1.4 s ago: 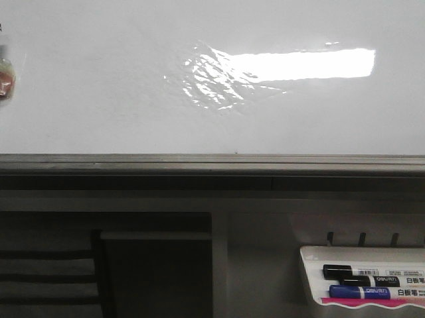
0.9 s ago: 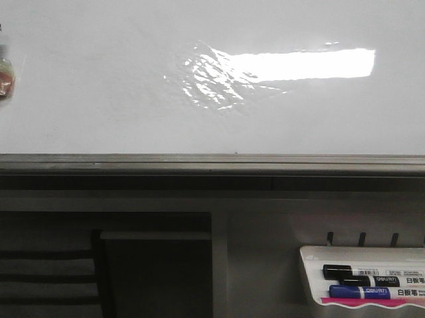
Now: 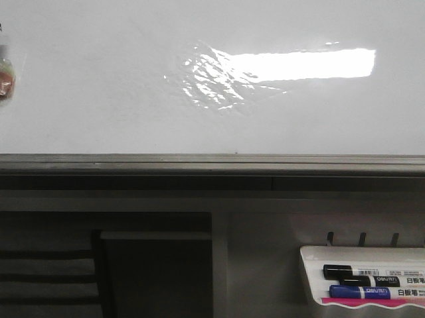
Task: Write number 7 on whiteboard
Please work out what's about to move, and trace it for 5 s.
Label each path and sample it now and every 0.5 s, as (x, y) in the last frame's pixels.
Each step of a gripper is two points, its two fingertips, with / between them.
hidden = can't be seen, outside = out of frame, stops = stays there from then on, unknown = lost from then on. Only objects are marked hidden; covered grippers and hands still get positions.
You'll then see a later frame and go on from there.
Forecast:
left gripper: outside outside outside outside outside outside outside outside outside (14, 107)/(0, 99) (3, 103)/(0, 96)

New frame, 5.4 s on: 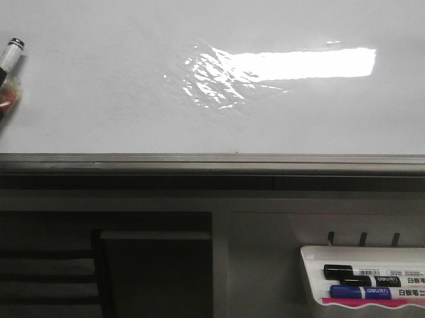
black whiteboard marker with taped red magnet: (2, 89) (62, 89) (106, 85) (141, 83) (141, 83) (166, 43) (275, 24) (354, 28) (324, 25) (283, 30) (278, 40)
left gripper: (0, 114)/(0, 99) (38, 124)/(32, 96) (89, 123)/(81, 92) (130, 122)/(120, 89) (128, 123)/(118, 87) (89, 74)/(81, 40) outside outside outside outside outside
right gripper: outside outside outside (171, 89)/(180, 62) (173, 87)/(181, 66) (195, 48)/(203, 30) (297, 23)/(310, 15) (370, 23)/(390, 24) (336, 16)/(358, 20) (290, 23)/(312, 27) (283, 34)/(304, 38)

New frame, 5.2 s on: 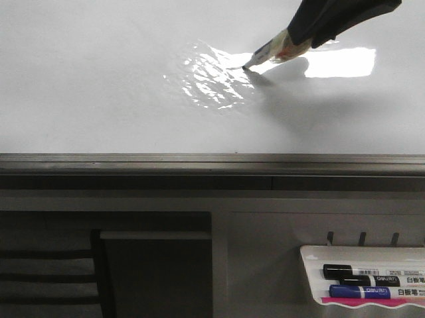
black whiteboard marker with taped red magnet: (287, 44) (287, 54) (281, 75) (280, 9) (284, 7) (287, 8) (290, 9) (137, 38) (89, 47) (40, 57) (21, 60)
left gripper: outside outside outside (137, 55)/(129, 17) (263, 58)/(245, 18) (268, 44)/(252, 23) (269, 47)/(256, 28) (129, 62)/(114, 50) (86, 71)/(69, 62) (42, 80)/(25, 75) (0, 56)/(0, 46)
right gripper: (292, 37)/(313, 40) (293, 48)/(314, 52) (294, 70)/(313, 71) (323, 3)/(329, 0) (335, 0)/(338, 0) (337, 0)/(340, 0) (340, 0)/(345, 0) outside outside outside outside

